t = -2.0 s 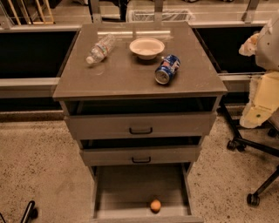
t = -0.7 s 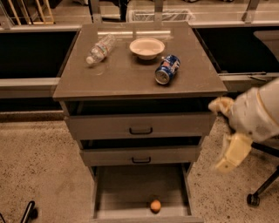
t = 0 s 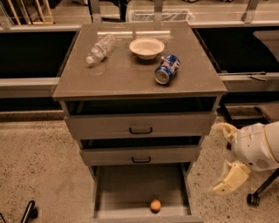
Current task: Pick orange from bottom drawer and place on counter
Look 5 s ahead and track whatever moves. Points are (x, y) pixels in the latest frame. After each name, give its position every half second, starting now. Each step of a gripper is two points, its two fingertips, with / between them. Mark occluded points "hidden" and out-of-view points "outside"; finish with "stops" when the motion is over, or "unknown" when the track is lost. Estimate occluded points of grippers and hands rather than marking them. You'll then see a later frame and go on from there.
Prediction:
white gripper with yellow fingers: (213, 127)/(212, 191) (211, 137)/(210, 199) (208, 149)/(205, 207) (203, 160)/(198, 214) (194, 166)/(189, 215) (189, 173)/(185, 221) (181, 173)/(183, 219) (171, 173)/(175, 216) (167, 174)/(171, 216) (166, 175)/(168, 215) (164, 175)/(168, 214)

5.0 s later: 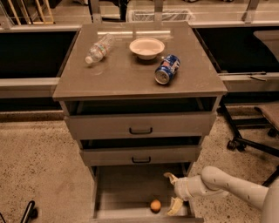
orange: (156, 205) (156, 205) (156, 205) (156, 205) (156, 205) (155, 205) (153, 205) (153, 205) (156, 203) (158, 196) (160, 193)
white gripper with yellow fingers: (164, 175)/(168, 214) (165, 176)/(167, 210) (165, 178)/(165, 208) (163, 181)/(163, 208) (159, 188)/(159, 210) (155, 193)/(156, 212) (153, 197)/(154, 211) (152, 198)/(154, 212) (154, 194)/(156, 210) (156, 187)/(158, 204) (157, 184)/(159, 202)

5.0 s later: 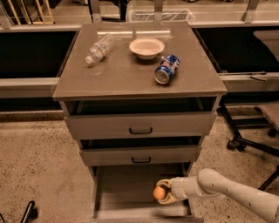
orange: (160, 193) (157, 194) (155, 196) (157, 190) (159, 181) (160, 152) (162, 133) (172, 120) (182, 107) (191, 85) (192, 79)
white gripper with yellow fingers: (157, 184)/(159, 202) (153, 185)/(158, 204) (150, 186)/(157, 206) (151, 180)/(158, 201) (153, 170)/(160, 192) (154, 141)/(161, 164) (156, 121)/(164, 145) (168, 108)/(172, 131) (179, 96)/(180, 118) (189, 74)/(187, 94) (192, 68)/(188, 87)

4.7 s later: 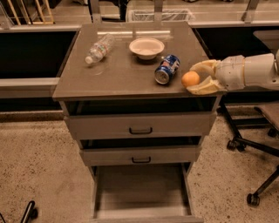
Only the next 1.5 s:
orange: (191, 80) (192, 78) (192, 76) (190, 74)
white gripper with yellow fingers: (190, 69)/(187, 88) (192, 68)/(188, 86) (197, 63)/(190, 90) (204, 56)/(192, 97)

